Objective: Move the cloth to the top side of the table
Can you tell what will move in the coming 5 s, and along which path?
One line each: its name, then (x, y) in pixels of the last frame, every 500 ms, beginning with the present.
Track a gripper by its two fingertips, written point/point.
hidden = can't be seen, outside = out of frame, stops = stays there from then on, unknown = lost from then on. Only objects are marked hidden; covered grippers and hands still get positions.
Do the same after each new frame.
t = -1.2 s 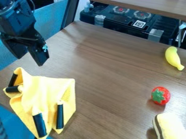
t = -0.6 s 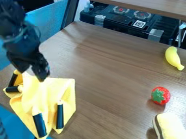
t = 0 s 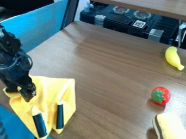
yellow cloth with black strips: (42, 101) (43, 101) (66, 89) (88, 75) (96, 68) (99, 68) (101, 67) (95, 82) (96, 86) (105, 74) (107, 63)
black robot gripper: (11, 93)/(28, 102) (19, 97)/(35, 105) (41, 86)/(61, 89) (67, 69)/(87, 71) (78, 64)/(97, 65) (80, 64)/(100, 66) (83, 64)/(102, 66) (77, 77)/(96, 81) (77, 81)/(96, 84) (86, 70)/(106, 72) (88, 61)/(108, 62)

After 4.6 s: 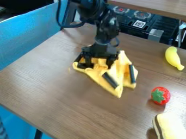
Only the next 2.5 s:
yellow cloth with black strips: (107, 70) (107, 61) (99, 76) (90, 91) (95, 79) (101, 62)
black robot gripper: (89, 67)/(109, 68) (88, 60)/(108, 60) (76, 74)/(96, 76) (64, 89)/(86, 92) (71, 79)/(91, 81) (80, 66)/(99, 65)

